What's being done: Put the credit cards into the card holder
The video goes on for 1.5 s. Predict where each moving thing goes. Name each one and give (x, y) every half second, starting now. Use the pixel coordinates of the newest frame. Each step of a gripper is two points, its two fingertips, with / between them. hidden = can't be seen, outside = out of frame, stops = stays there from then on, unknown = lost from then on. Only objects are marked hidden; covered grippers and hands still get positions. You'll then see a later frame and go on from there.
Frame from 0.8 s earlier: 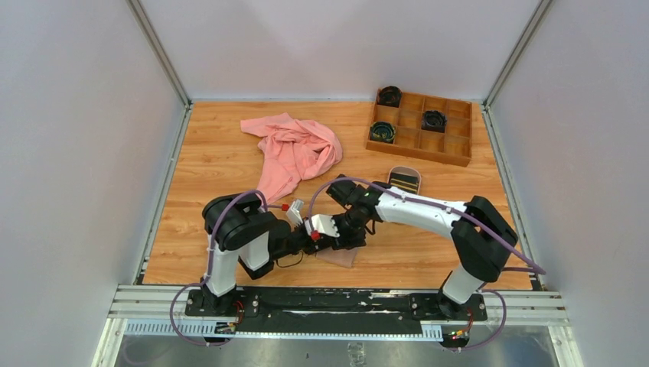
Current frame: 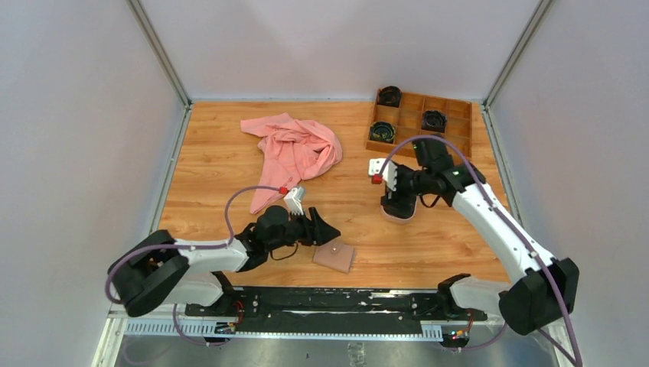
robot's left gripper: (329, 231)/(340, 232) (294, 190)/(319, 200) (261, 175)/(289, 188) (249, 182)/(277, 194)
robot's right gripper: (384, 207)/(386, 184) (409, 178)/(427, 151) (408, 172)/(429, 149) (409, 168)/(432, 146)

